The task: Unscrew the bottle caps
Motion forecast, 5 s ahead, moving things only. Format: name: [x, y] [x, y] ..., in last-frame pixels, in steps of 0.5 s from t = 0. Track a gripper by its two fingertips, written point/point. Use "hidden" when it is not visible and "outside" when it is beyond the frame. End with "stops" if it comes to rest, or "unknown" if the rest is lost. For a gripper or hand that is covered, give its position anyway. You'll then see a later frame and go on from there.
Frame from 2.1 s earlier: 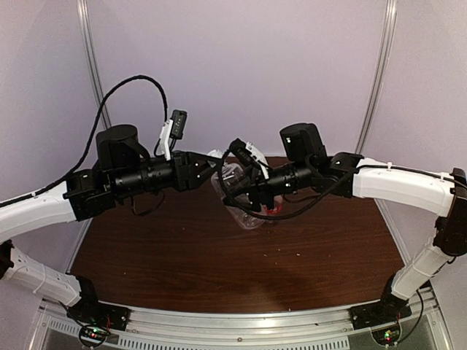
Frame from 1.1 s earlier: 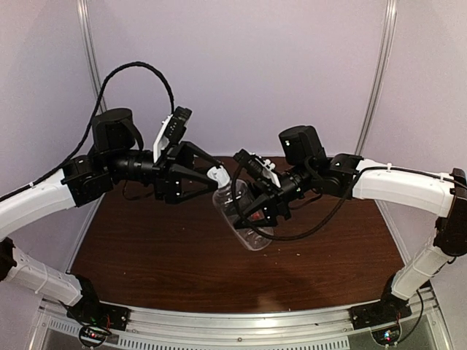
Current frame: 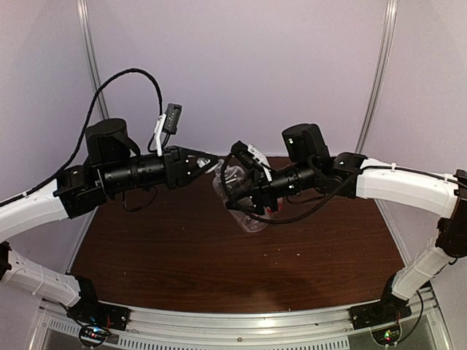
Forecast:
large clear plastic bottle: [241, 198] [244, 195] [267, 175] [276, 176] [277, 178] [275, 182] [266, 199] [255, 214] [252, 218] [240, 212] [211, 195]
white bottle cap: [207, 164] [198, 162] [206, 206] [212, 228] [212, 235] stops
robot's left gripper: [212, 158]/[216, 159] [201, 155]/[207, 157] [205, 199]/[213, 204] [211, 223]/[218, 228] [210, 230]/[218, 235] [203, 218]/[221, 228] [221, 168]/[232, 182] [233, 180]/[236, 189] [239, 186]/[239, 192] [236, 187]/[237, 191] [202, 168]/[207, 171]
robot's right gripper: [227, 205]/[229, 194] [231, 201]/[235, 190] [251, 176]/[257, 168] [262, 177]/[268, 171] [264, 177]/[270, 172] [264, 182]/[269, 176] [253, 210]/[254, 201] [242, 222]/[241, 210] [240, 228]/[238, 217] [238, 230]/[239, 209] [247, 205]/[257, 185]

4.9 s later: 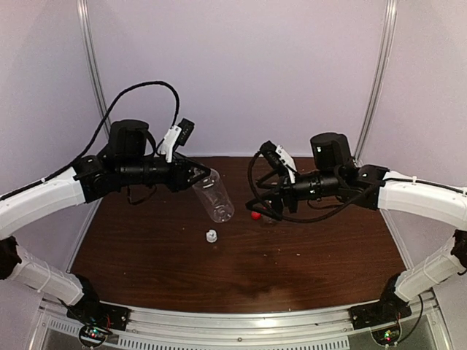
large clear plastic bottle: [212, 195] [202, 197] [202, 200] stops
robot's left gripper: [203, 168]/[209, 172] [199, 174]/[205, 178] [201, 180]/[208, 184] [201, 180]/[209, 184] [194, 169]/[211, 176] [166, 149]/[191, 157] [119, 144]/[146, 148] [114, 151]/[144, 160] [120, 154]/[150, 164] [116, 158]/[144, 168] [113, 156]/[140, 164]
robot's right gripper: [247, 206]/[256, 185] [251, 207]/[262, 189] [255, 206]/[267, 188] [255, 205]/[267, 187] [256, 207]/[268, 190] [268, 185]/[291, 175] [299, 157]/[327, 155] [332, 144]/[361, 145] [338, 143]/[367, 143] [333, 155]/[362, 154] [340, 150]/[369, 149]

